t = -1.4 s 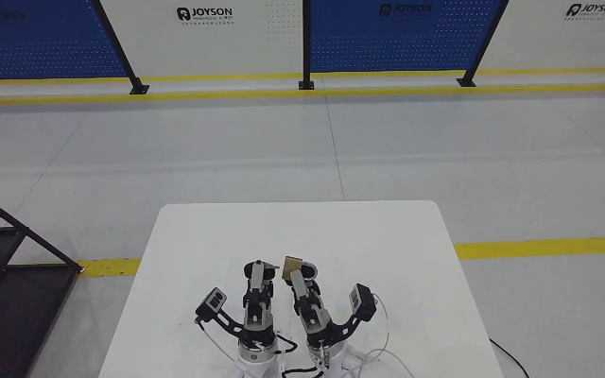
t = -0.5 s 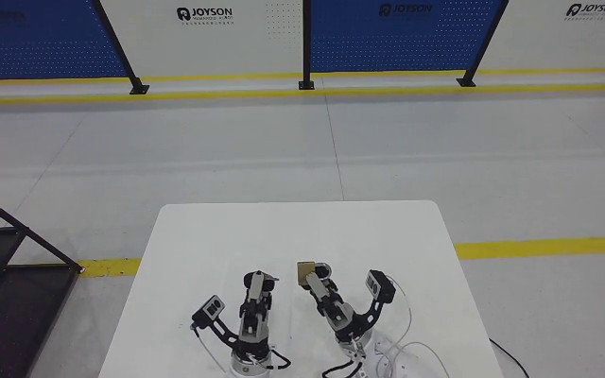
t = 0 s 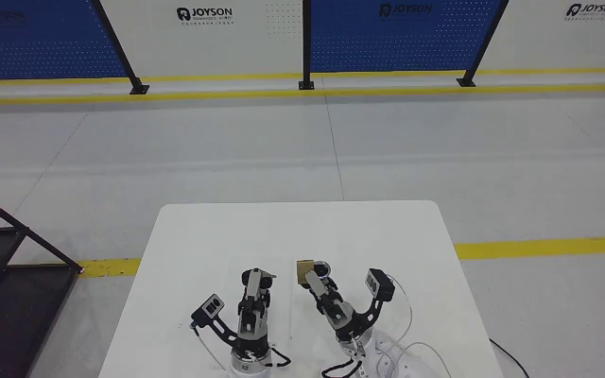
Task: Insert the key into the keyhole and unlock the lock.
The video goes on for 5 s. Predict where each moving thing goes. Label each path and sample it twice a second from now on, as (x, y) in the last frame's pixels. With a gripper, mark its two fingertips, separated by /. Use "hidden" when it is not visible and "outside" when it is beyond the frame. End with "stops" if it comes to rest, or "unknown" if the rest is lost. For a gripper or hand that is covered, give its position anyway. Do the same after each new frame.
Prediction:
silver key: (264, 274) (271, 272) (278, 270) (283, 268) (285, 266) (285, 266) (285, 268) (285, 268) (287, 268) (291, 267) (296, 266)
robot's left gripper: (256, 269)/(256, 269) (267, 267)/(267, 267) (272, 266)/(272, 266) (278, 263)/(278, 263) (279, 261)/(279, 261) (273, 264)/(273, 265) (276, 265)/(276, 265) (278, 264)/(277, 264) (280, 264)/(280, 264) (283, 262)/(283, 263) (282, 257)/(284, 276)

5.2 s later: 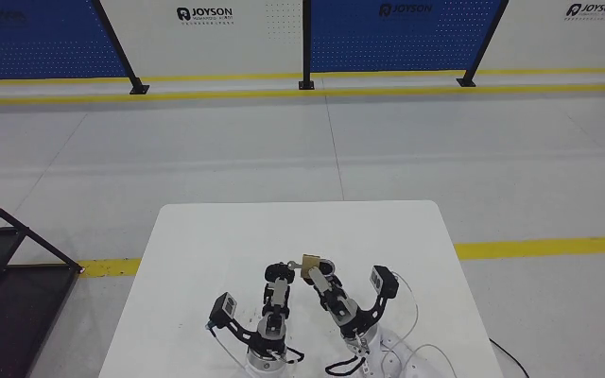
brass padlock: (315, 267) (312, 274) (310, 281) (307, 288) (304, 288) (302, 288) (298, 291) stops
silver key: (298, 266) (296, 274) (295, 283) (293, 291) (290, 292) (286, 292) (285, 294) stops
robot's left gripper: (281, 263)/(281, 283) (255, 276)/(247, 308) (259, 273)/(259, 307) (269, 280)/(266, 309) (276, 284)/(274, 298) (280, 289)/(280, 297) (281, 294)/(281, 294) (281, 295)/(281, 296) (284, 296)/(284, 296) (280, 294)/(283, 305) (275, 284)/(276, 313)
robot's right gripper: (310, 267)/(309, 266) (306, 278)/(306, 277) (303, 280)/(303, 279) (303, 289)/(303, 288) (299, 289)/(299, 288) (297, 290)/(297, 289) (293, 293)/(293, 292) stops

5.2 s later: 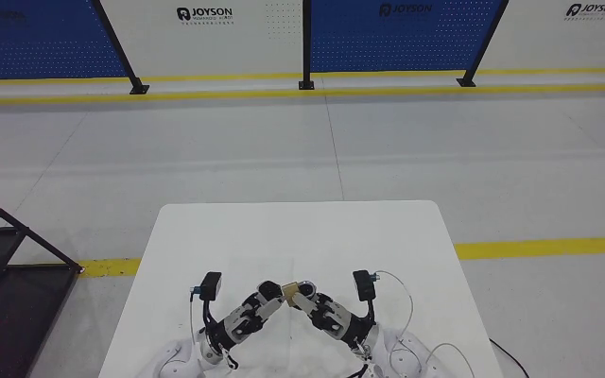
brass padlock: (297, 292) (297, 292) (296, 292) (297, 292) (298, 291) (297, 290) (296, 289) (297, 284) (278, 297) (270, 306) (274, 305)
silver key: (285, 297) (285, 297) (285, 297) (285, 297) (286, 297) (286, 298) (285, 298) (287, 294) (272, 306) (265, 315) (268, 314)
robot's left gripper: (278, 285)/(278, 305) (282, 293)/(282, 297) (284, 296)/(284, 297) (286, 298)/(286, 298) (286, 297)/(286, 297) (285, 296)/(286, 297) (287, 295)/(287, 296) (271, 286)/(286, 309) (181, 276)/(213, 307) stops
robot's right gripper: (292, 295)/(292, 294) (293, 294)/(293, 293) (292, 295)/(292, 294) (291, 295)/(291, 295) (292, 296)/(292, 295) (293, 294)/(293, 293) (293, 294)/(293, 293) (298, 287)/(298, 286) (269, 305)/(270, 305) (256, 317)/(275, 307) (263, 327)/(303, 294)

